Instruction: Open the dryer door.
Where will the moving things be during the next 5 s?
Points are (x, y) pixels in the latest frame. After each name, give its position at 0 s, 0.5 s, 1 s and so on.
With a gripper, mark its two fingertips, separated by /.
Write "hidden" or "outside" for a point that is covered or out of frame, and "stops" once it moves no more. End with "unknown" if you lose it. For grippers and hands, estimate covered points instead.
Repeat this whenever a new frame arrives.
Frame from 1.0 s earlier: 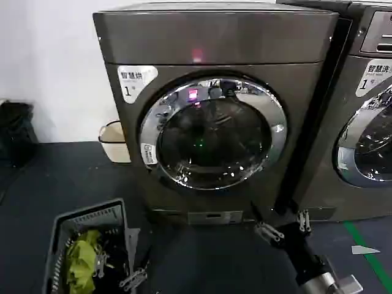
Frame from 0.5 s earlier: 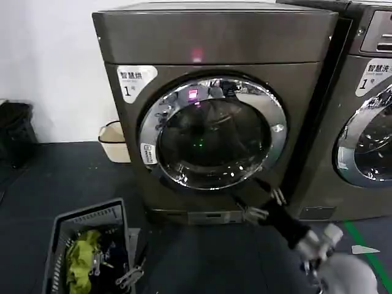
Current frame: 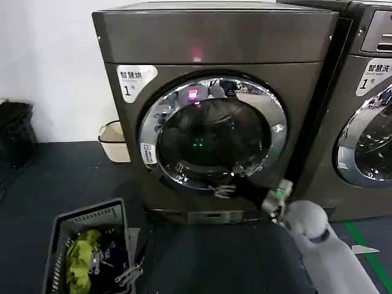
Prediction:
round dryer door with chrome rim: (213, 134) (213, 134) (213, 134) (213, 134) (213, 138) (214, 147) (218, 160) (222, 166) (250, 175) (284, 184) (318, 194)
robot's left gripper: (120, 234)/(147, 244) (118, 236)/(145, 244) (120, 238)/(146, 246) (118, 235)/(145, 243) (114, 232)/(140, 239) (77, 215)/(102, 221) (78, 192)/(99, 199) (121, 179)/(135, 191) (168, 188)/(179, 203) (208, 198)/(218, 218) (259, 217)/(270, 242)
robot's right gripper: (193, 174)/(207, 158) (161, 172)/(173, 154) (145, 164)/(158, 148) (135, 163)/(148, 146) (135, 177)/(145, 158) (147, 213)/(151, 188) (171, 244)/(169, 214) (210, 243)/(208, 213) (271, 202)/(282, 181) (376, 166)/outside outside

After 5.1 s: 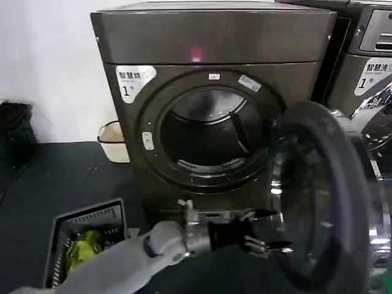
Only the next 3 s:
round dryer door with chrome rim: (325, 196) (343, 192) (354, 185) (360, 179) stops
robot's left gripper: (269, 218)/(281, 244) (313, 216)/(327, 246) (341, 205)/(361, 233) (340, 185)/(361, 210) (312, 168)/(335, 190) (243, 185)/(259, 210) (163, 215)/(169, 242)

